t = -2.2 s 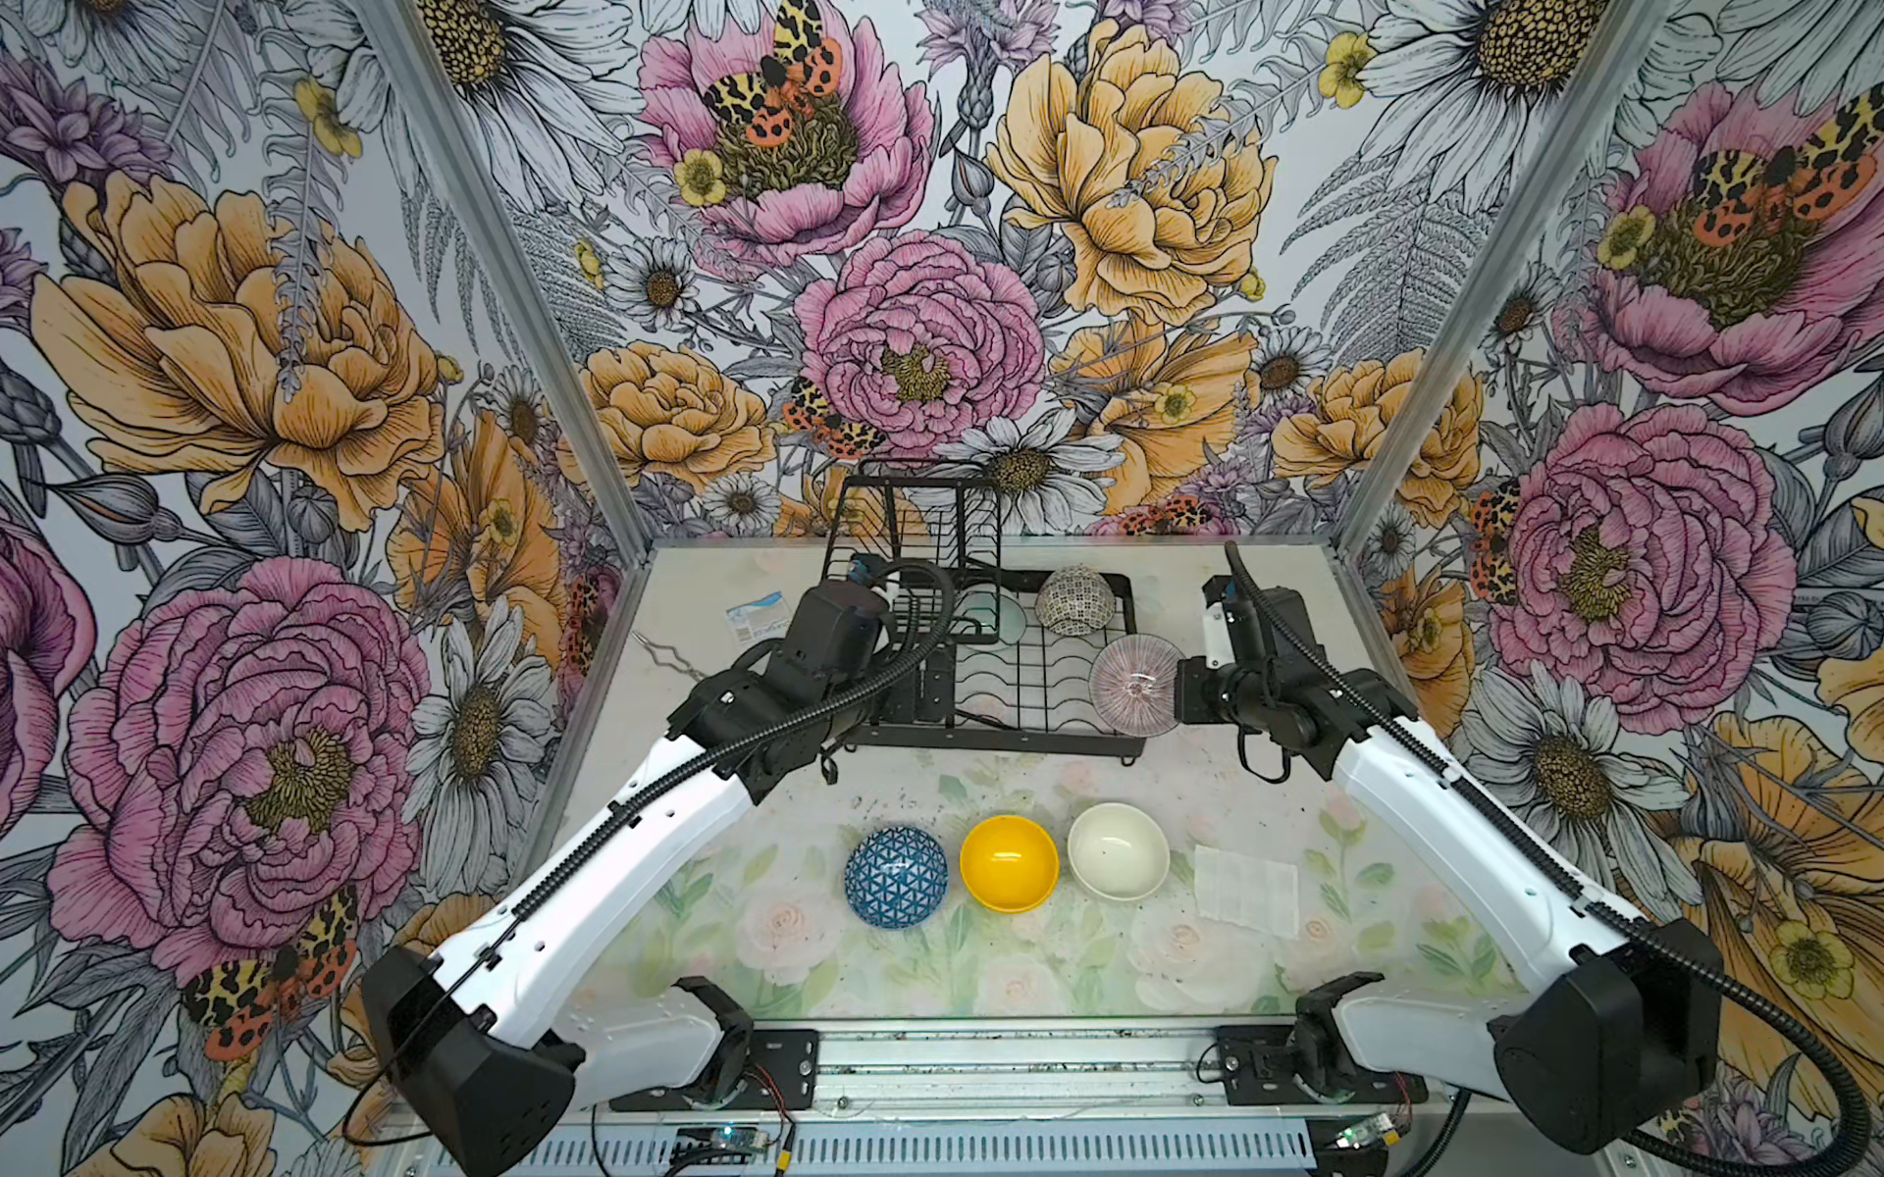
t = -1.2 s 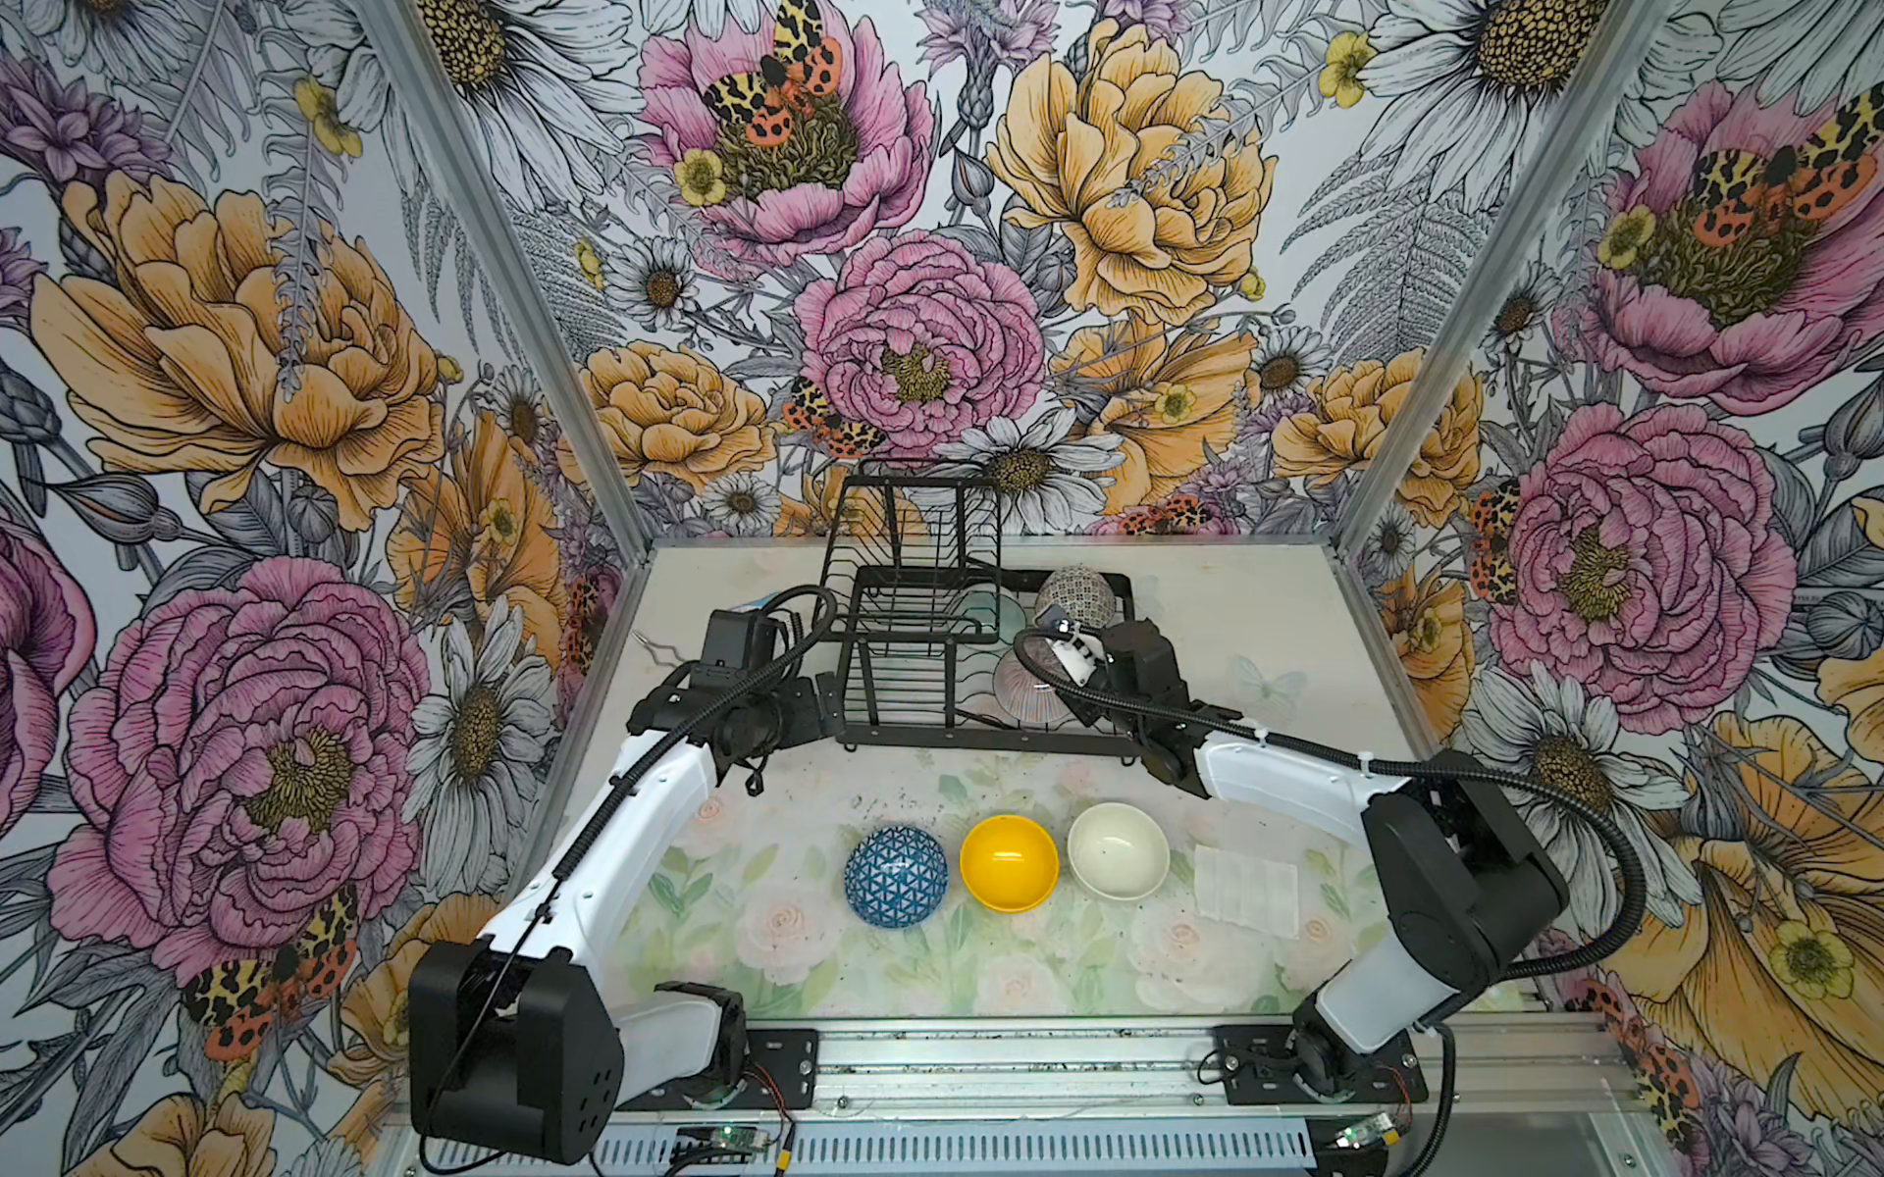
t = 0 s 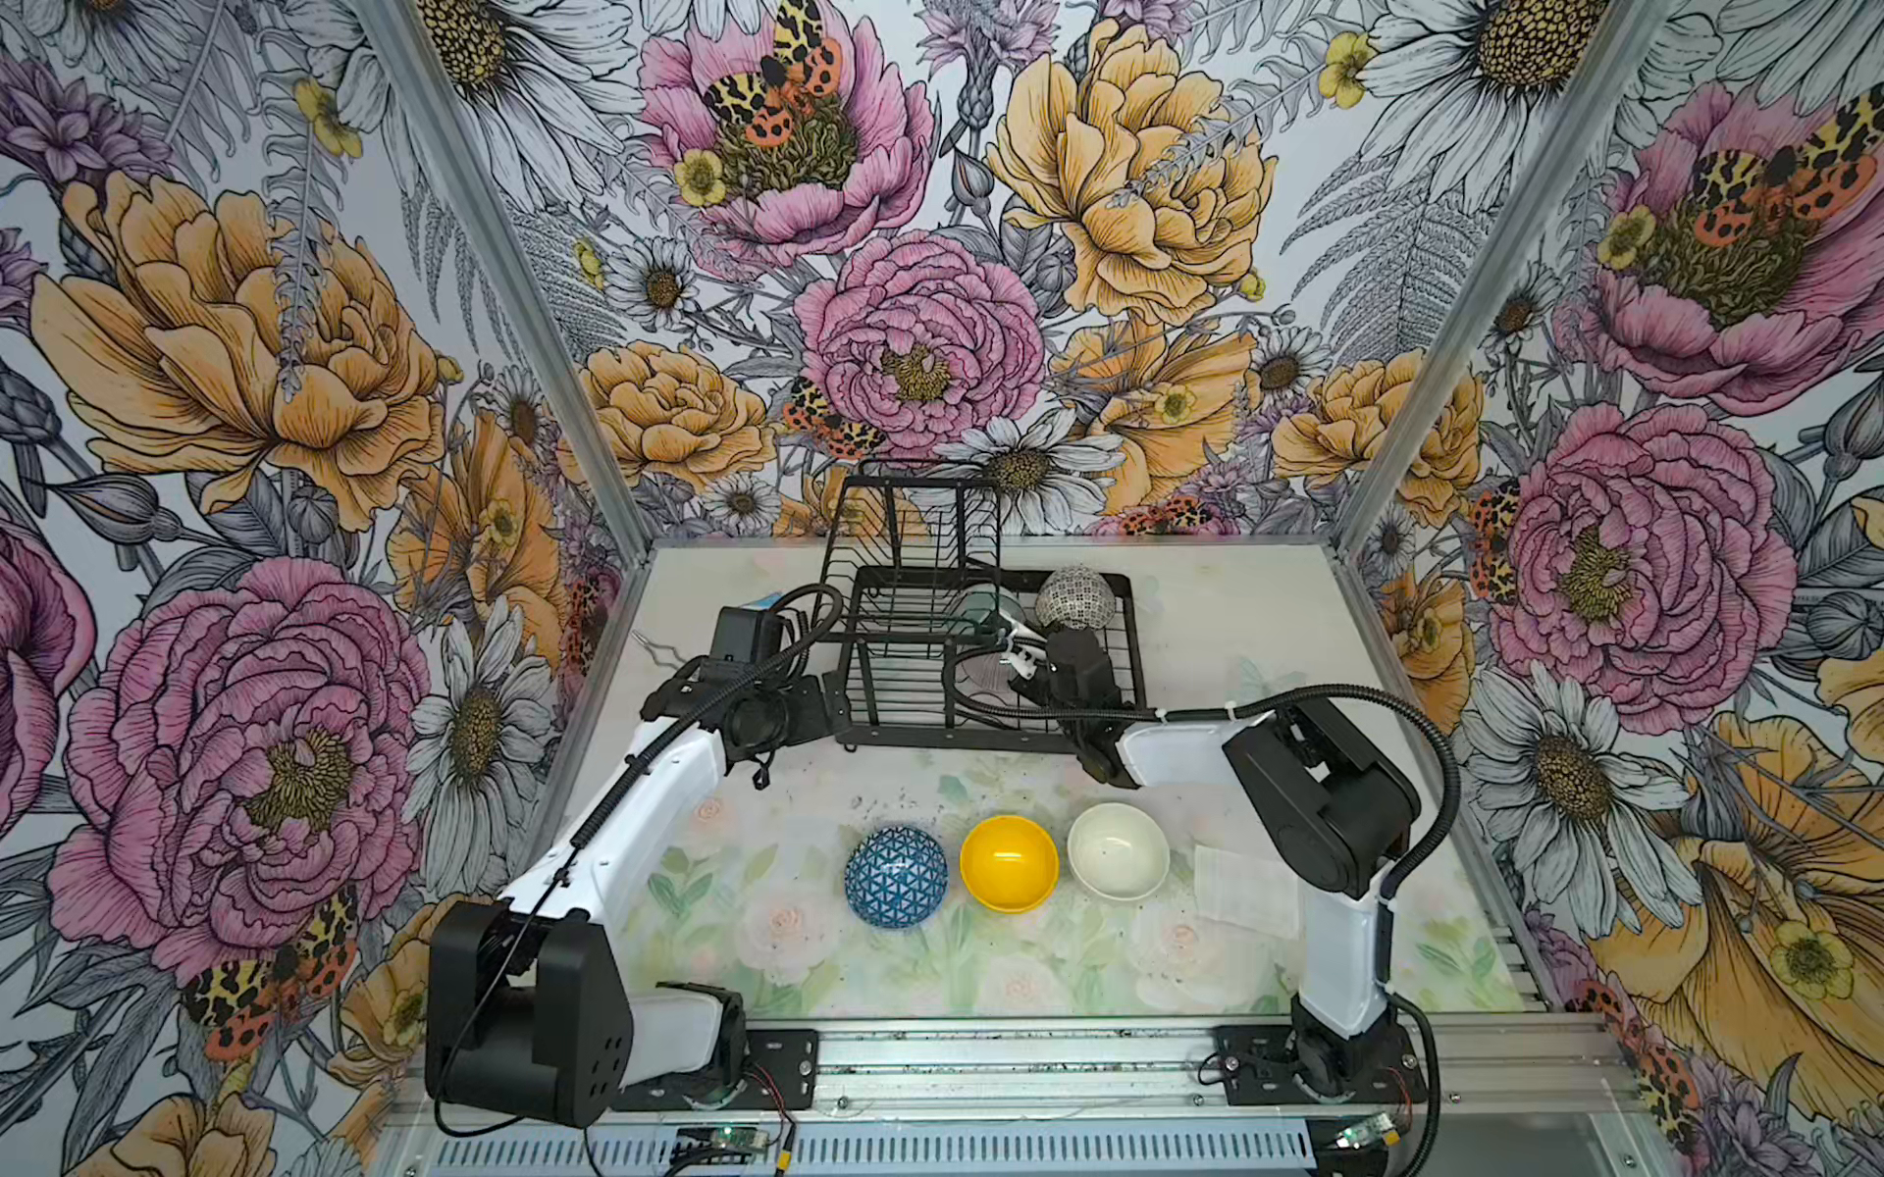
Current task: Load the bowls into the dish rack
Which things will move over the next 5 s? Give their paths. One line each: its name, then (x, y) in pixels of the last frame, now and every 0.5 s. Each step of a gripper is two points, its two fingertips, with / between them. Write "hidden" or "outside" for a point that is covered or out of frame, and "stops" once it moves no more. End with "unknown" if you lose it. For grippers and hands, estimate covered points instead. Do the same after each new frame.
robot's left gripper: (777, 728)/(848, 707) (778, 729)/(850, 709) (780, 731)/(851, 710) (782, 732)/(853, 711) (782, 732)/(853, 711) (781, 729)/(852, 708) (779, 724)/(850, 703) (783, 724)/(855, 705) (810, 730)/(885, 721) (859, 747)/(935, 750) (990, 758)/(1063, 781)
robot's right gripper: (1026, 626)/(1029, 623) (1013, 617)/(1016, 614) (1007, 613)/(1010, 610) (1006, 619)/(1008, 615) (1006, 627)/(1009, 624) (999, 628)/(1020, 604) (1001, 640)/(1048, 594) (1025, 647)/(1079, 601) (1075, 620)/(1150, 589) (1148, 674)/(1231, 671) (1158, 735)/(1237, 743)

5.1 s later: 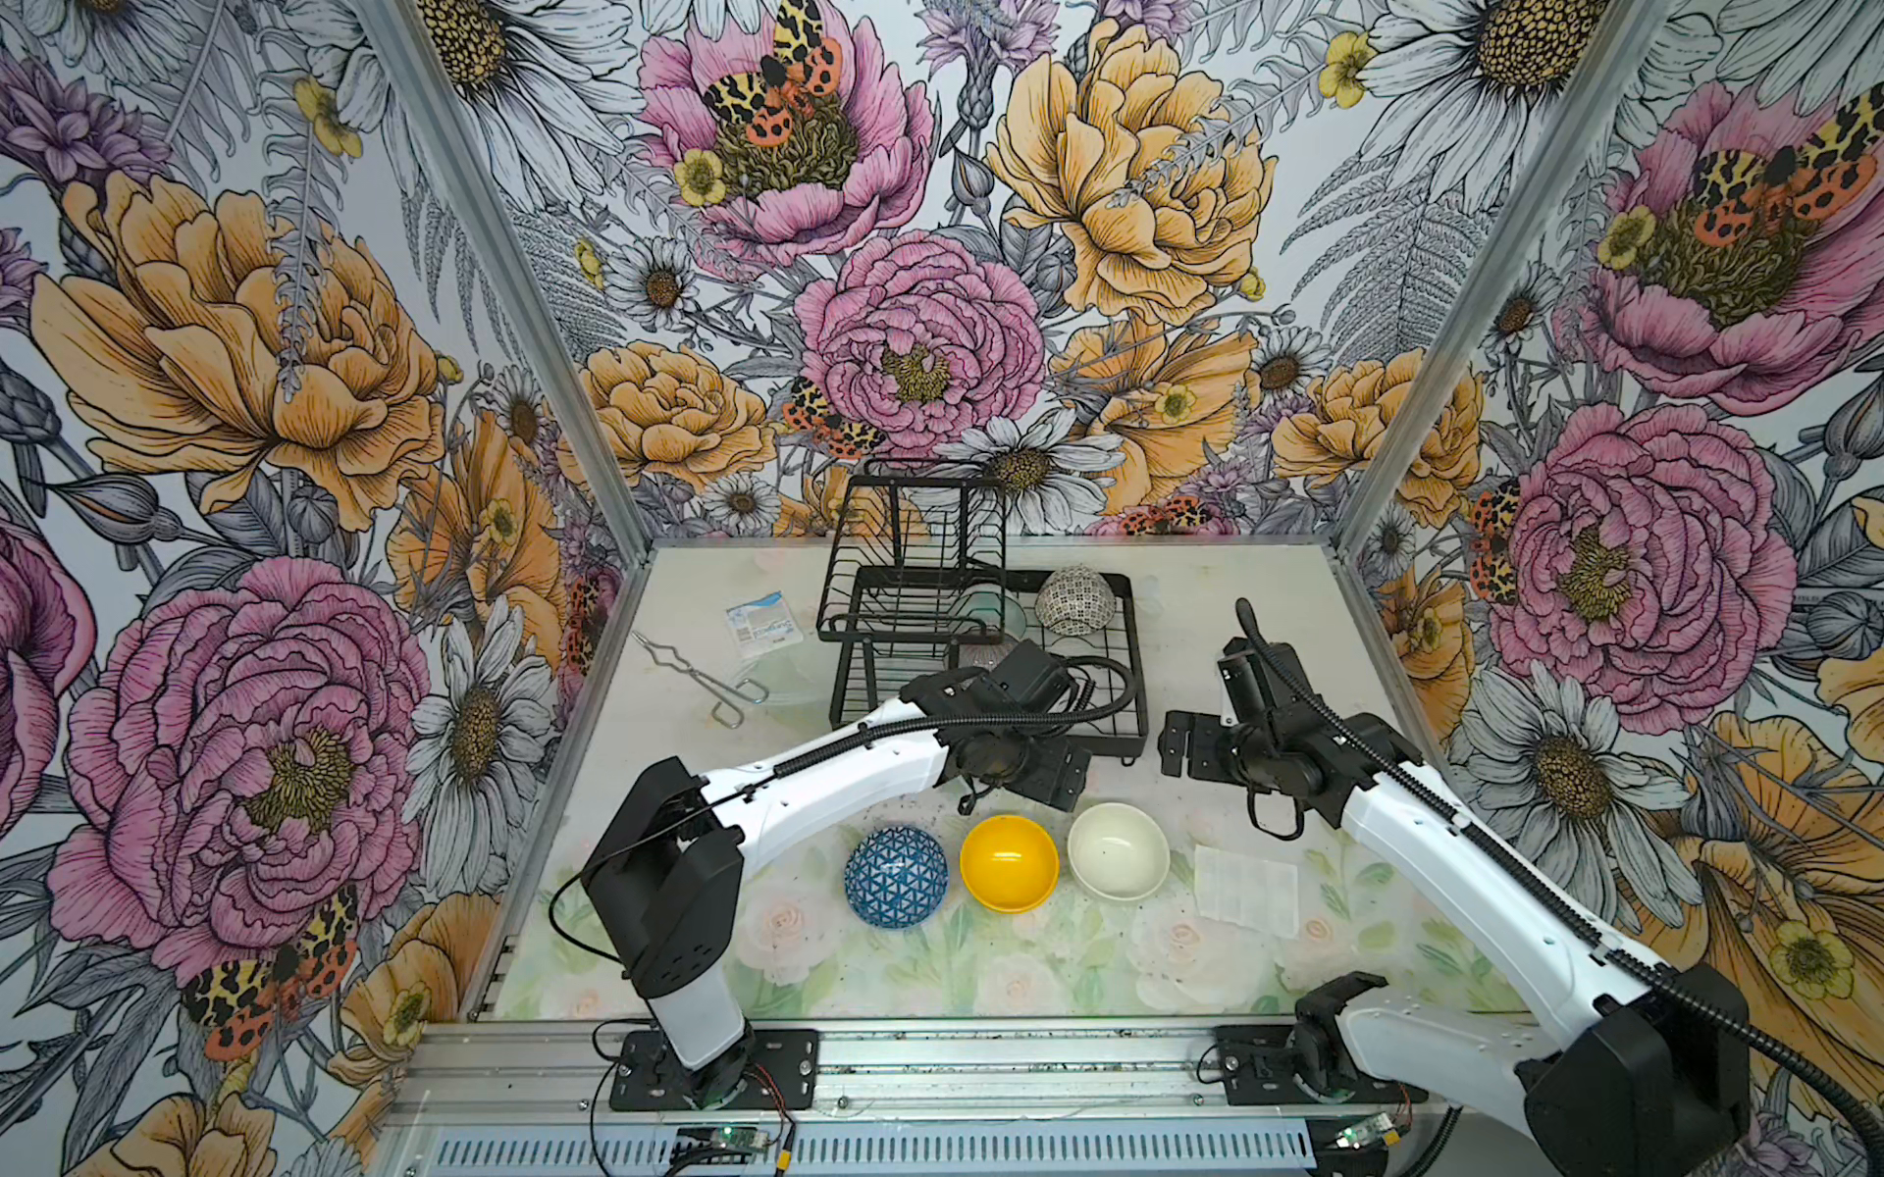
cream bowl: (1119, 853) (1119, 853) (1119, 853) (1126, 844) (1120, 821) (1112, 773) (1107, 771) (1105, 768) (1112, 746) (1133, 697) (1127, 680)
robot's left gripper: (1013, 762)/(1081, 786) (1064, 806)/(1109, 828) (1084, 820)/(1099, 828) (1089, 822)/(1092, 824) (1076, 789)/(1079, 790) (1067, 745)/(1070, 746) (1065, 743)/(1068, 745) (1064, 742)/(1068, 744) (1066, 732)/(1071, 735) (987, 655)/(1062, 684) (800, 658)/(882, 655)
robot's right gripper: (1163, 742)/(1242, 752) (1176, 757)/(1256, 771) (1177, 758)/(1256, 773) (1179, 757)/(1258, 772) (1170, 754)/(1247, 769) (1159, 729)/(1220, 741) (1135, 752)/(1167, 753) (1142, 751)/(1154, 751) (1148, 752)/(1153, 751) (1179, 685)/(1185, 684) (1171, 654)/(1176, 652)

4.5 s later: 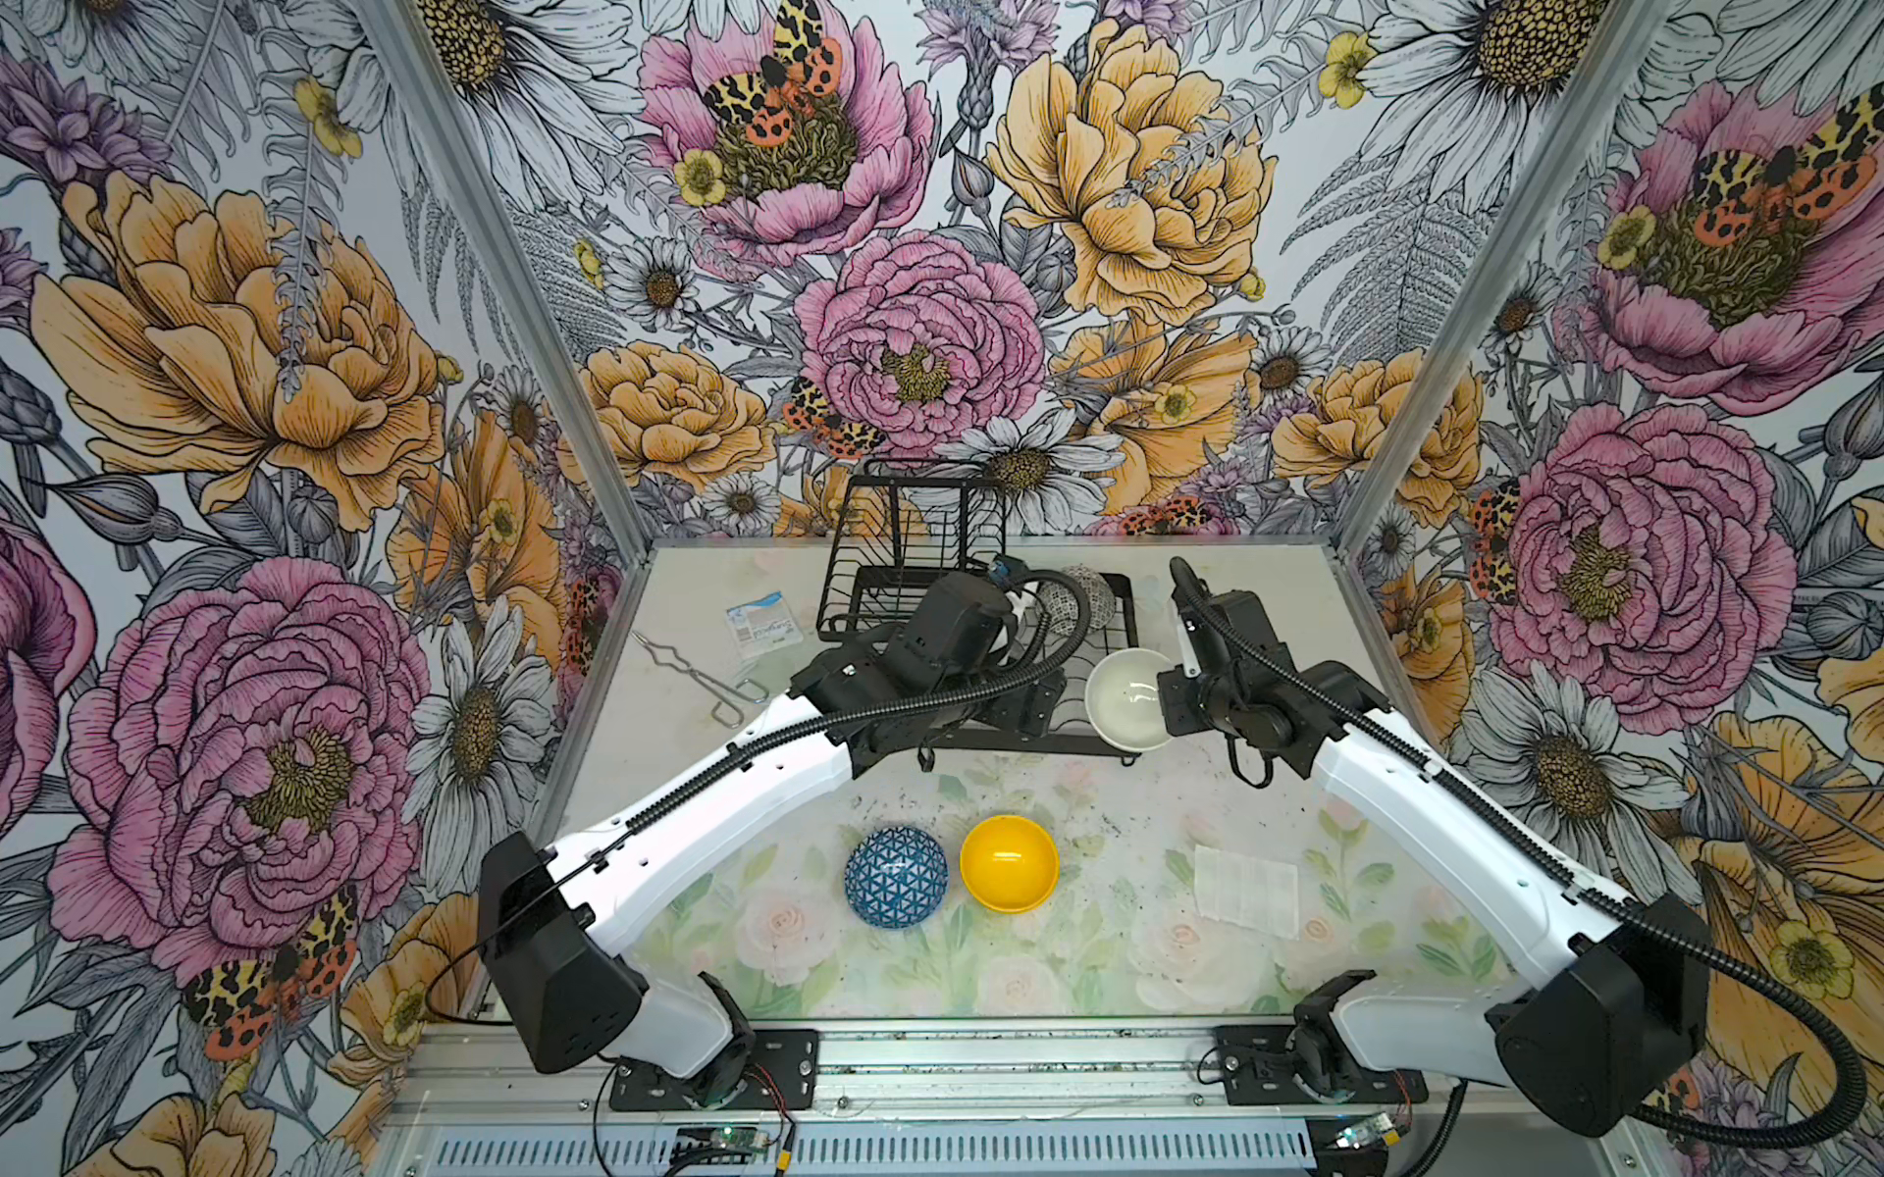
cream bowl: (1133, 697) (1127, 680) (1112, 648) (1078, 621) stops
robot's left gripper: (987, 655)/(1063, 684) (800, 658)/(883, 655) (749, 716)/(826, 697) stops
robot's right gripper: (1179, 685)/(1185, 684) (1171, 654)/(1176, 652) (1127, 616)/(1130, 613) (1103, 595)/(1107, 592) (1092, 601)/(1094, 598) stops

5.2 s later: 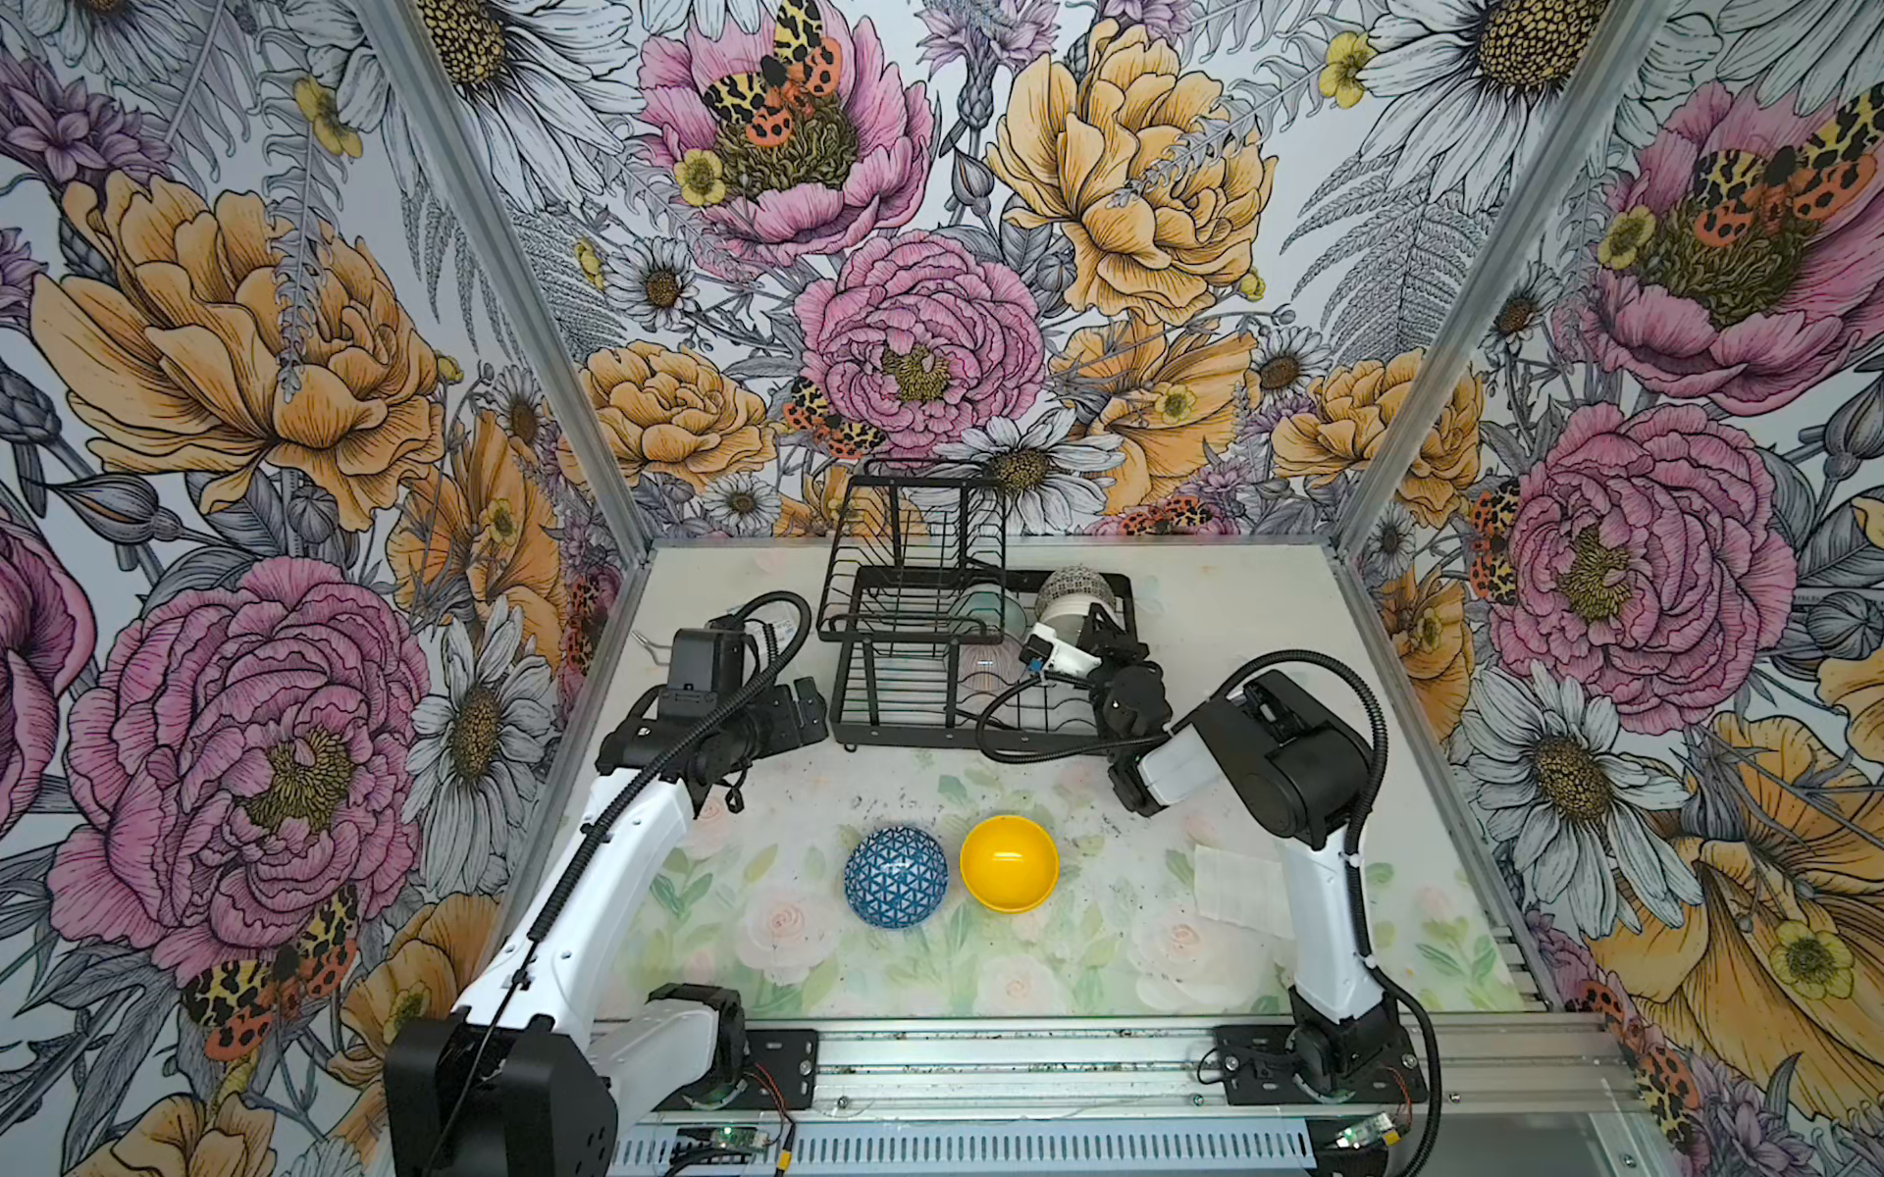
robot's left gripper: (750, 728)/(823, 706) (750, 728)/(824, 706) (749, 727)/(823, 705) (747, 729)/(821, 707) (747, 731)/(820, 709) (747, 733)/(821, 712) (771, 747)/(846, 731) (802, 802)/(878, 789) (822, 858)/(899, 844) (837, 893)/(869, 885) (861, 881)/(864, 880)
robot's right gripper: (1095, 608)/(1097, 606) (1092, 611)/(1097, 605) (1090, 618)/(1114, 595) (1089, 629)/(1131, 593) (1089, 624)/(1143, 589) (1088, 628)/(1145, 594) (1097, 640)/(1177, 606) (1116, 702)/(1200, 678) (1098, 766)/(1176, 749) stops

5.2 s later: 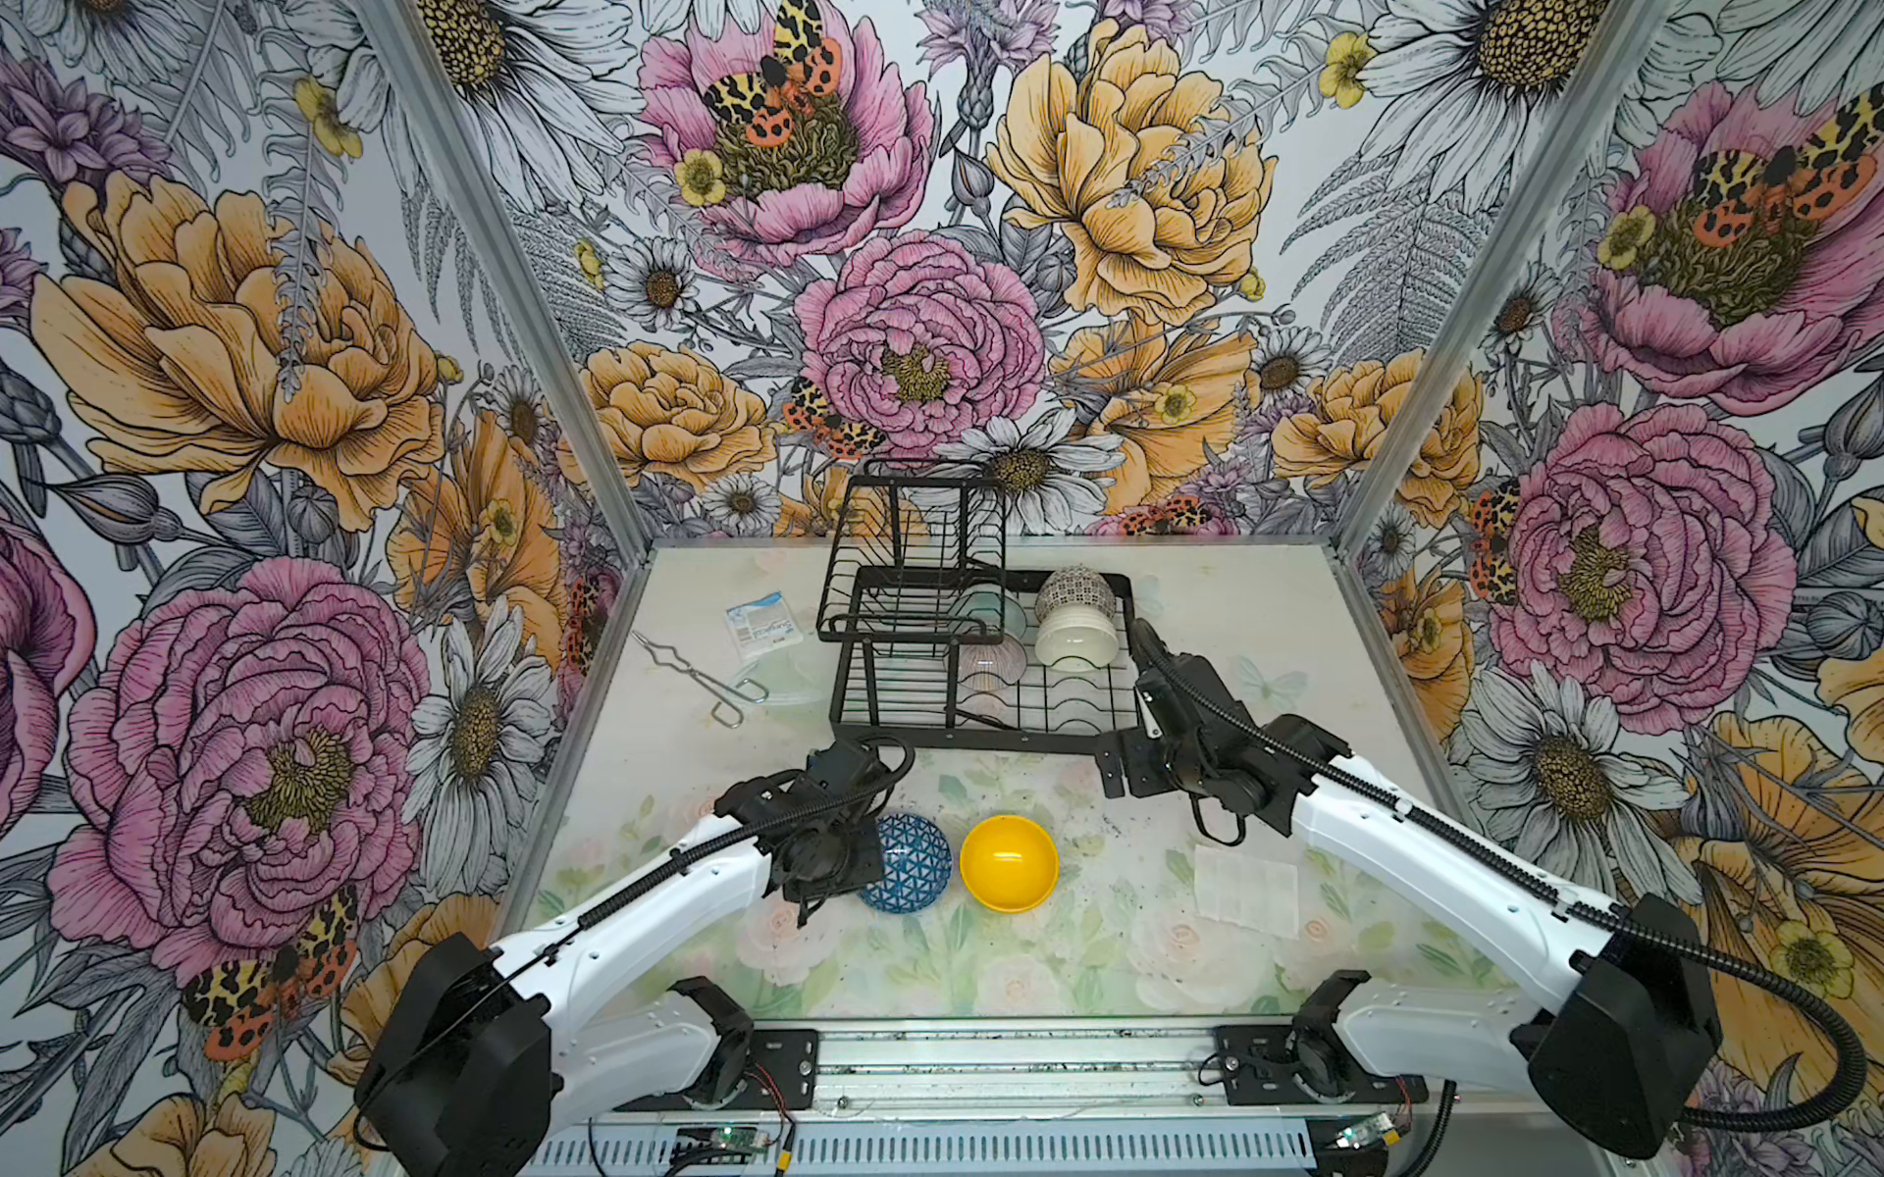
blue patterned bowl: (901, 862) (948, 771) (1013, 747) (1018, 744) (1024, 744) (1060, 724) (1062, 669) (1037, 668) (1016, 680) (1004, 689) (992, 700)
robot's left gripper: (854, 872)/(858, 872) (899, 768)/(903, 769) (963, 737)/(967, 738) (971, 732)/(975, 733) (981, 730)/(985, 731) (890, 682)/(970, 688) (778, 696)/(857, 679) (760, 716)/(837, 694) stops
robot's right gripper: (1100, 755)/(1177, 739) (1057, 728)/(1124, 712) (1051, 721)/(1089, 716) (1053, 732)/(1074, 731) (1062, 735)/(1068, 735) (1093, 720)/(1097, 719) (1114, 646)/(1119, 645) (1071, 655)/(1076, 652) (1058, 658)/(1061, 656) (1044, 667)/(1047, 665) (1017, 667)/(1021, 665)

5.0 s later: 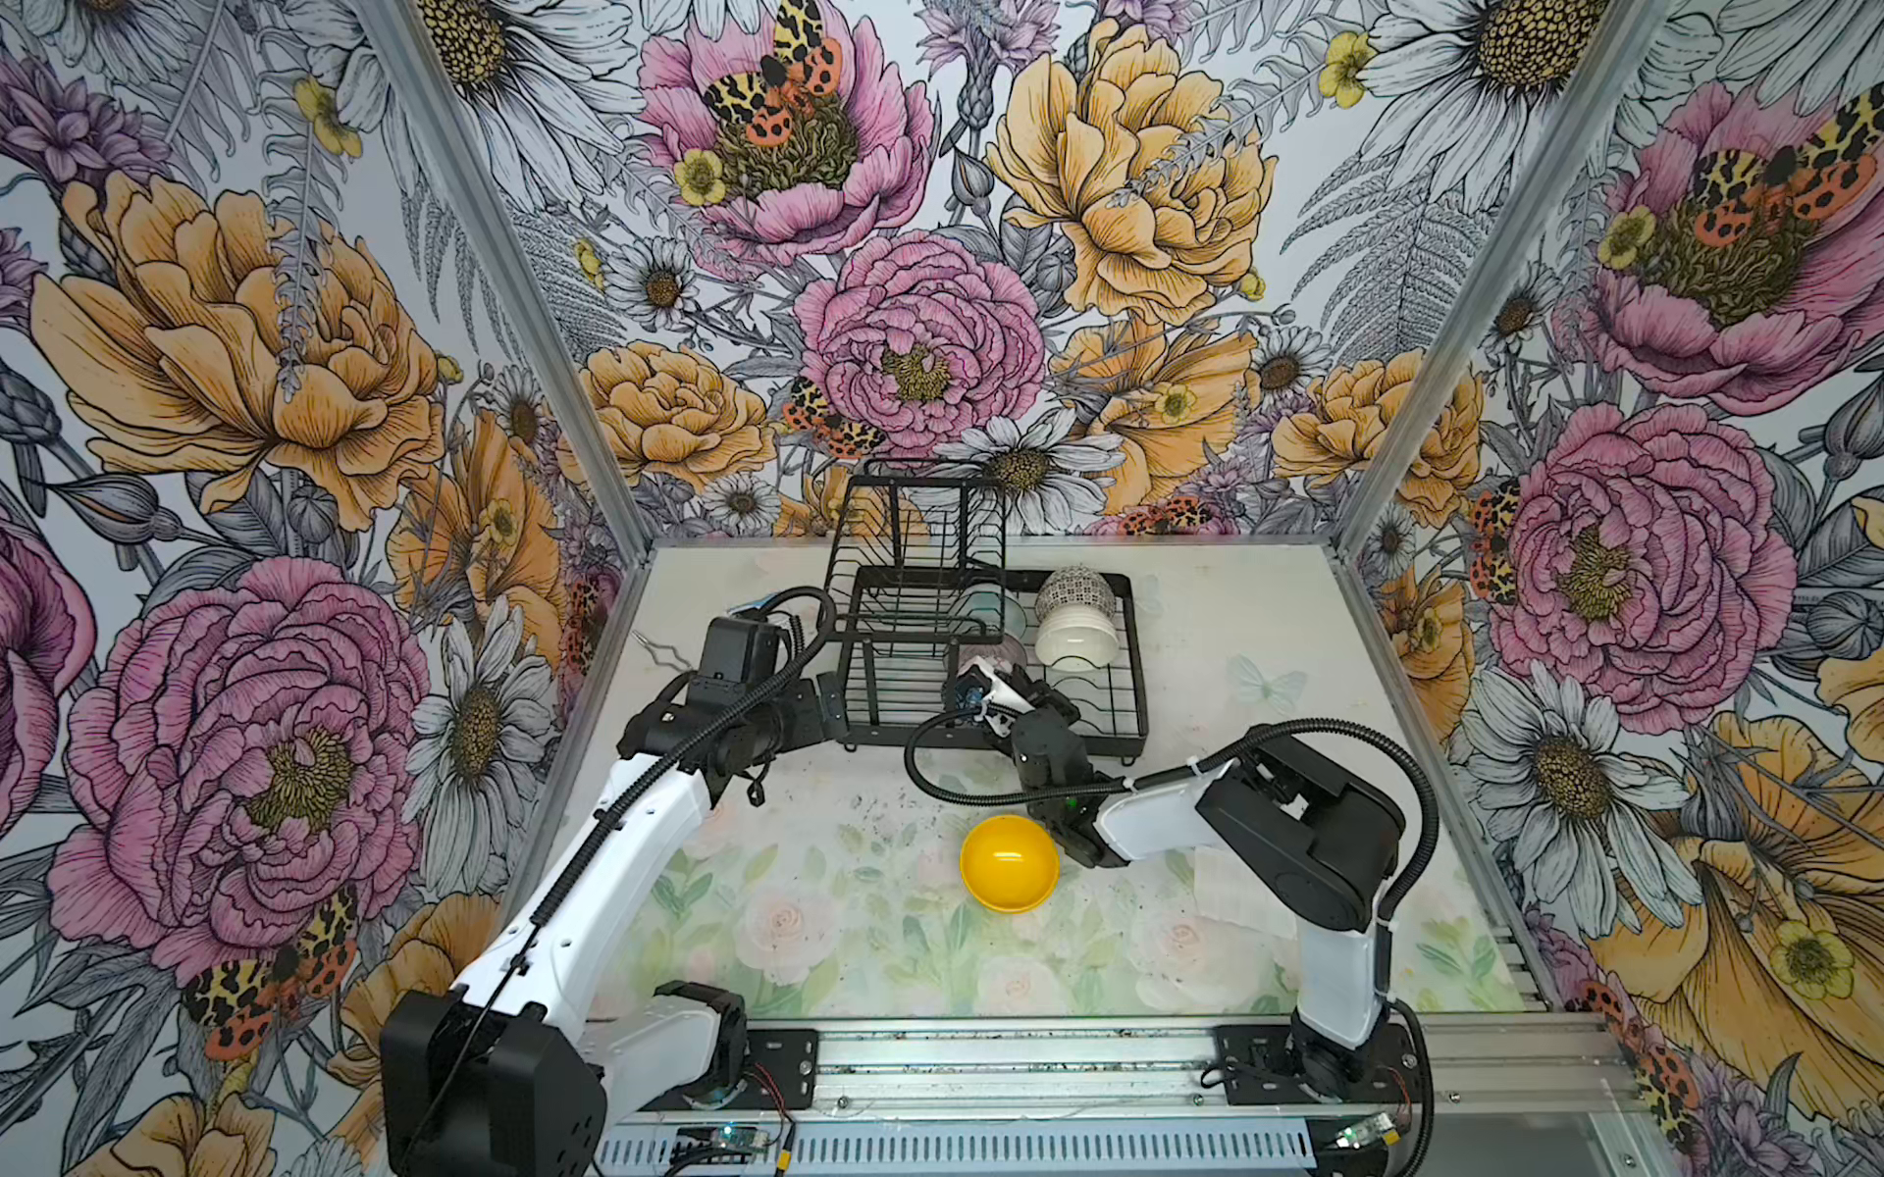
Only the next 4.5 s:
robot's right gripper: (1018, 668)/(1022, 666) (1016, 658)/(1020, 656) (1015, 658)/(1018, 655) (1015, 679)/(1018, 676) (1018, 683)/(1021, 680) (1015, 682)/(1019, 679) (1007, 683)/(1020, 672) (994, 687)/(1035, 654) (995, 696)/(1052, 648) (1008, 701)/(1069, 653)

